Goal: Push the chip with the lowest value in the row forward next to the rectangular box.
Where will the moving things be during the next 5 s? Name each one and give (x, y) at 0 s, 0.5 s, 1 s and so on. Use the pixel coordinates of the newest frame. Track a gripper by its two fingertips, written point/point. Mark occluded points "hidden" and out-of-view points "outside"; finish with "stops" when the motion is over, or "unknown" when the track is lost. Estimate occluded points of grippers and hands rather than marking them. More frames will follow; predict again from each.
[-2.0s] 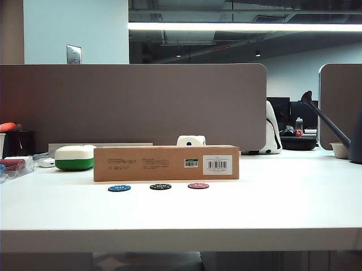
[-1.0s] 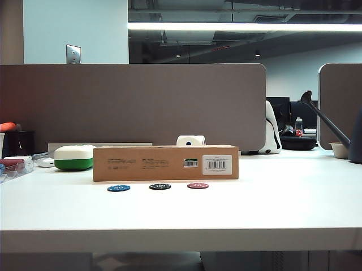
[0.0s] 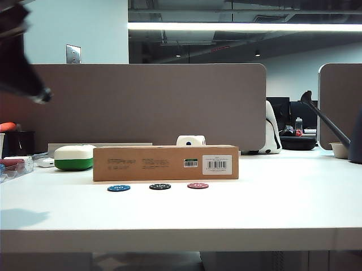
robot's left gripper: (43, 100)/(43, 100) (66, 79)/(66, 79) stops
robot's right gripper: outside outside outside (216, 127)/(216, 127) (198, 183)/(198, 183) (204, 184)/(204, 184) (200, 183)/(200, 183) (199, 182)/(199, 182) (196, 190)/(196, 190) (201, 188)/(201, 188) (193, 188)/(193, 188)

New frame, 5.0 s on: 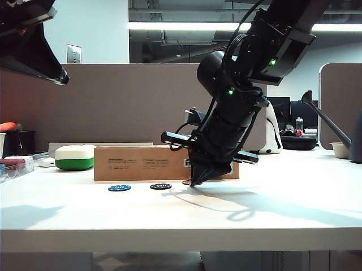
robot's left gripper: (66, 79)/(66, 79) (66, 79)/(66, 79) (66, 79)/(66, 79) (66, 79)/(66, 79) (66, 79)/(66, 79) (56, 54)/(56, 54) outside outside stops
robot's right gripper: (193, 188)/(193, 188) (193, 186)/(193, 186) (194, 185)/(194, 185) (203, 147)/(203, 147) (211, 121)/(211, 121) (224, 99)/(224, 99) (249, 84)/(249, 84) stops

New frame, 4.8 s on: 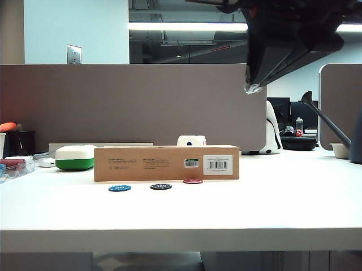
robot's right gripper: (249, 84)/(249, 84) (250, 84)/(250, 84) (250, 84)/(250, 84) (250, 84)/(250, 84) (250, 84)/(250, 84) (250, 84)/(250, 84) (250, 84)/(250, 84) (250, 84)/(250, 84) (286, 56)/(286, 56) (355, 68)/(355, 68) outside

